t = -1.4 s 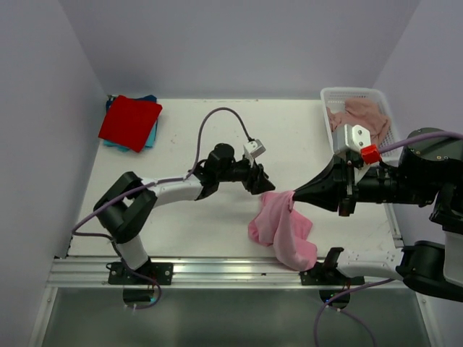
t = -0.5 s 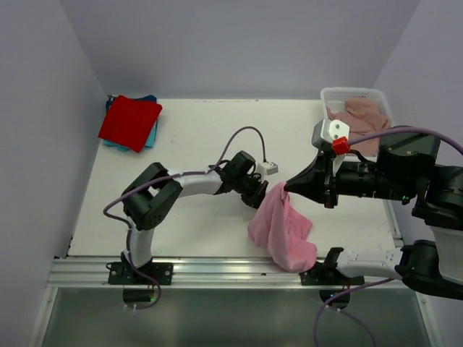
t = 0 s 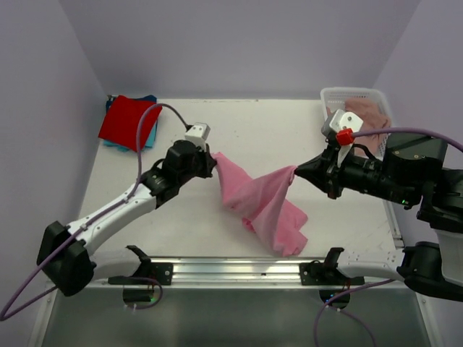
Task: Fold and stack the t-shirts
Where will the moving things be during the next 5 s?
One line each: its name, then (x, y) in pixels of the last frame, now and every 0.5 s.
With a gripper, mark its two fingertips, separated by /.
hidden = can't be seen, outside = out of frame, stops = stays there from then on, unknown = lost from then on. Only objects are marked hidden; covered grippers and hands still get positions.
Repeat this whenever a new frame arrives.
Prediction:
pink t-shirt: (264, 204) (254, 202) (244, 200) (240, 199) (240, 199) (241, 200) (243, 198) stops
robot's left gripper: (216, 162)/(216, 162) (172, 165)/(172, 165) (163, 193)/(187, 187) (180, 210)/(201, 208) (192, 226)/(200, 226) (187, 236)/(195, 235) (186, 238)/(194, 237) (190, 230)/(199, 229) (199, 230)/(199, 230) (190, 236)/(202, 234) (198, 239)/(199, 239)
robot's right gripper: (294, 167)/(294, 167) (310, 138)/(310, 138) (310, 138)/(310, 138) (318, 136)/(318, 136) (317, 138)/(317, 138) (322, 140)/(322, 140) (325, 143)/(325, 143) stops

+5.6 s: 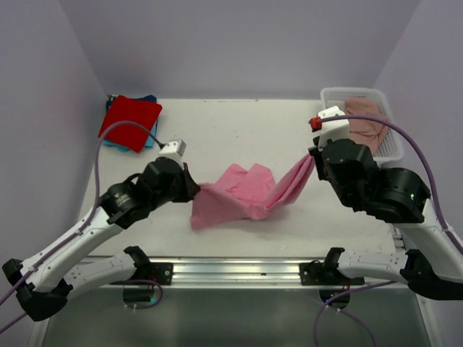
pink t-shirt: (250, 194) (230, 172) (228, 149) (233, 119) (250, 140) (239, 186) (233, 178) (234, 174) stops
robot's left gripper: (199, 188)/(199, 188) (171, 117)/(171, 117) (193, 65)/(193, 65) (148, 75)/(148, 75) (84, 73)/(84, 73) (154, 83)/(154, 83) (168, 114)/(168, 114) (173, 96)/(173, 96) (157, 93)/(180, 93) (162, 107)/(187, 104) (178, 189)/(201, 189)
robot's right gripper: (321, 148)/(321, 148) (326, 129)/(326, 129) (297, 99)/(297, 99) (313, 83)/(313, 83) (422, 74)/(422, 74) (307, 99)/(307, 99) (299, 115)/(299, 115) (306, 111)/(306, 111) (300, 110)/(321, 113) (291, 112)/(317, 114) (300, 158)/(329, 159)

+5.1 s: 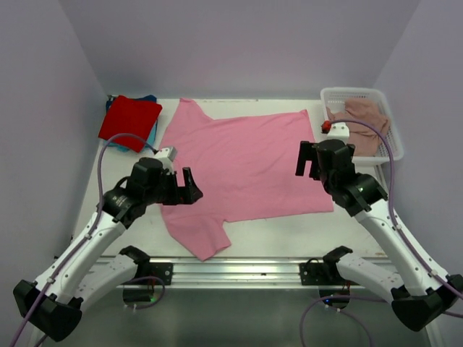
robot's left gripper: (179, 194)/(202, 194) (179, 240)/(201, 234) (186, 252)/(209, 246) (194, 251)/(205, 247) (201, 240)/(201, 240) (206, 218)/(206, 218) (204, 207)/(222, 208) (206, 219)/(230, 219) (202, 223)/(226, 224) (213, 204)/(236, 207) (212, 189)/(235, 193)
robot's right gripper: (302, 162)/(331, 163) (308, 177)/(337, 179) (308, 177)/(337, 179) (312, 178)/(333, 179) (312, 179)/(332, 180) (309, 181)/(329, 182) (307, 183)/(327, 184) stops

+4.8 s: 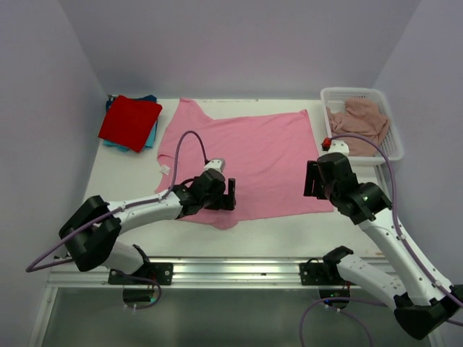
robot's left gripper: (213, 199)/(235, 202) (218, 187)/(233, 195) (213, 201)/(224, 210) (217, 205)/(223, 211) (218, 206)/(222, 210) (219, 201)/(221, 203) (218, 200)/(218, 200) (217, 175)/(217, 175) (208, 182)/(208, 182) (205, 183)/(205, 183) (204, 182)/(204, 182)
robot's right gripper: (308, 185)/(327, 185) (312, 187)/(319, 187) (313, 188)/(320, 188) (315, 189)/(319, 189) (317, 190)/(319, 190) (318, 190)/(318, 190) (318, 190)/(322, 190) (328, 192)/(348, 204) (320, 202)/(332, 216) (329, 202)/(337, 213) (333, 207)/(338, 217)

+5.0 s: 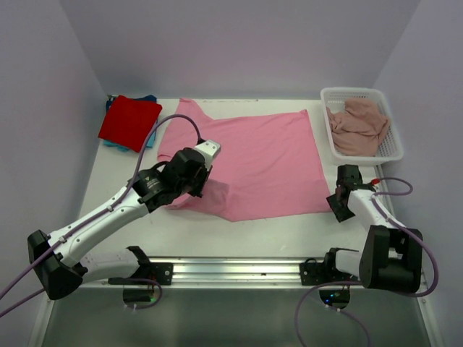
pink t-shirt: (240, 164) (240, 164) (240, 164) (240, 164) (240, 164) (240, 164) (242, 159) (247, 164) (248, 167) stops
robot's left gripper: (204, 182)/(204, 182) (204, 182)/(204, 182) (203, 182)/(203, 182) (203, 182)/(203, 182) (203, 183)/(203, 183) (202, 183)/(202, 183) (191, 172)/(191, 172) (179, 176)/(179, 176) (165, 197)/(165, 197) (180, 181)/(180, 181) (171, 174)/(171, 174)
robot's right gripper: (332, 207)/(338, 217) (332, 202)/(335, 209) (326, 197)/(330, 206) (327, 210)/(331, 219) (326, 205)/(329, 213) (327, 210)/(327, 210) (326, 190)/(326, 190) (335, 181)/(335, 181) (336, 201)/(336, 201) (336, 202)/(336, 202) (332, 197)/(332, 197)

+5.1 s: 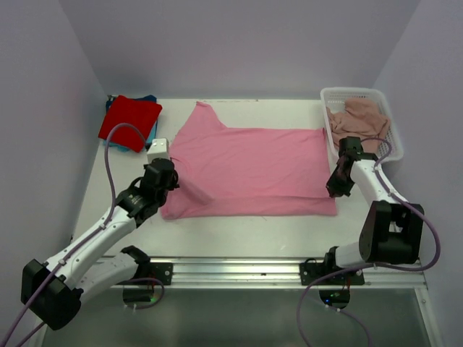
robot's left gripper: (170, 172)/(170, 172) (175, 163)/(175, 163) (178, 158)/(178, 158) (180, 154)/(180, 154) (185, 144)/(185, 144) (186, 153)/(186, 153) (187, 161)/(187, 161) (176, 169)/(176, 169) (178, 178)/(178, 178) (180, 190)/(180, 190) (182, 176)/(182, 176)
robot's right gripper: (332, 196)/(332, 196) (331, 189)/(331, 189) (329, 188)/(329, 188) (326, 187)/(326, 187) stops

